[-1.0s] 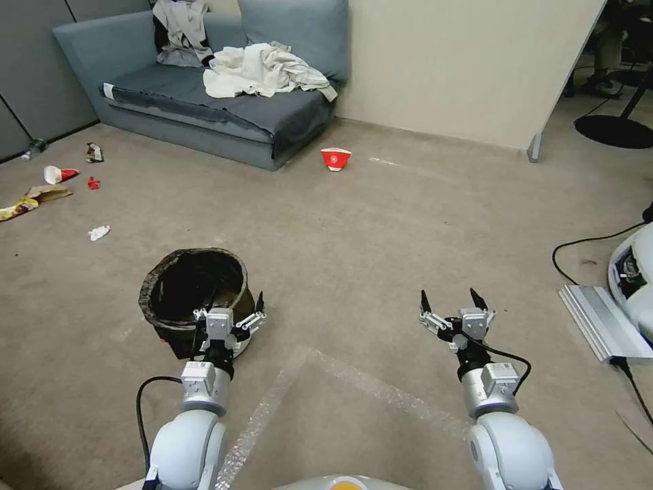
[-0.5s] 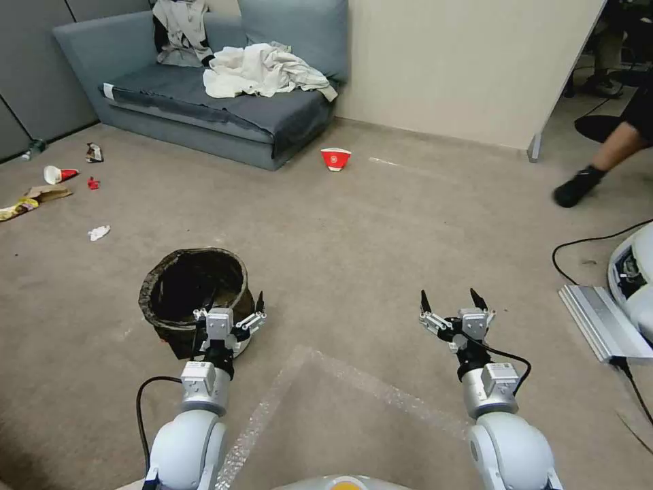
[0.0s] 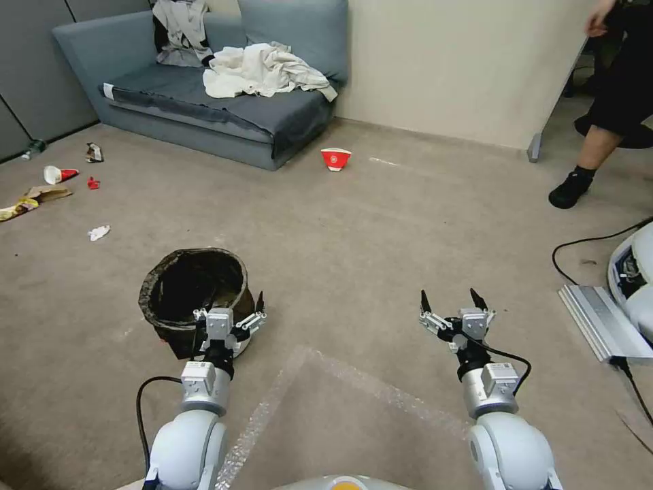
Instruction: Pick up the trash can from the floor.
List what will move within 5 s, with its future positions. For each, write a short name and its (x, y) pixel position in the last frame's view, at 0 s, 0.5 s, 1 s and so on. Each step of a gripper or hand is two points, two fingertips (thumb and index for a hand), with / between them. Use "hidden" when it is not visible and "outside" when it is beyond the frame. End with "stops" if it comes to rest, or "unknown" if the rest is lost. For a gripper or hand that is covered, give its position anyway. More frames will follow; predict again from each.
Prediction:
trash can with black liner: (198, 305) (198, 305) (207, 302) (216, 298) (235, 293) (270, 284) (264, 304) (256, 336) stops
passerby's hand: (589, 31)/(593, 37) (616, 35)/(624, 42) outside outside outside outside outside outside outside outside outside
robot's left gripper: (217, 289)/(264, 292) (172, 281)/(230, 281) (130, 278)/(200, 276) (134, 281)/(203, 280) (135, 283)/(204, 281) (132, 279)/(201, 277) (129, 279)/(199, 276) (122, 282)/(192, 276) (147, 313)/(202, 306) (182, 315)/(227, 306) (198, 326)/(240, 315)
robot's right gripper: (471, 286)/(423, 288) (478, 274)/(422, 272) (490, 274)/(431, 270) (493, 274)/(434, 269) (493, 273)/(433, 269) (492, 274)/(433, 269) (488, 275)/(430, 269) (484, 278)/(427, 272) (473, 284)/(420, 278) (465, 296)/(415, 292) (462, 301)/(412, 298)

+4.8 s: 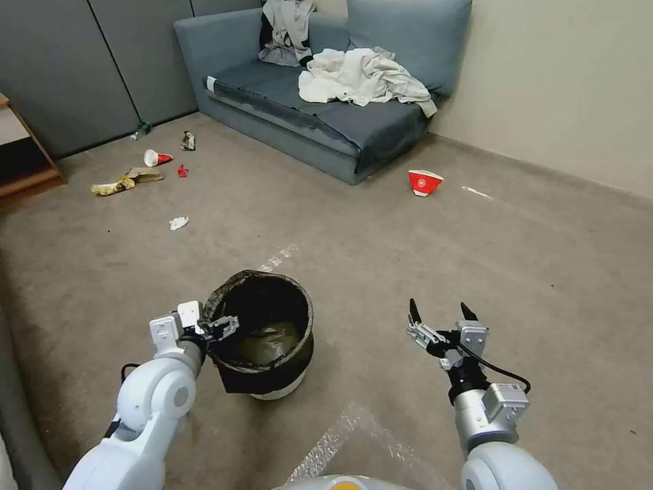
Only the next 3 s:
trash can with black liner: (258, 334) (258, 334) (259, 334) (260, 329) (263, 304) (266, 288) (266, 287)
robot's left gripper: (192, 323)/(235, 312) (198, 337)/(241, 326) (207, 333)/(231, 326) (217, 326)/(219, 325) (217, 302)/(218, 302) (220, 272)/(221, 272) (217, 276)/(218, 275)

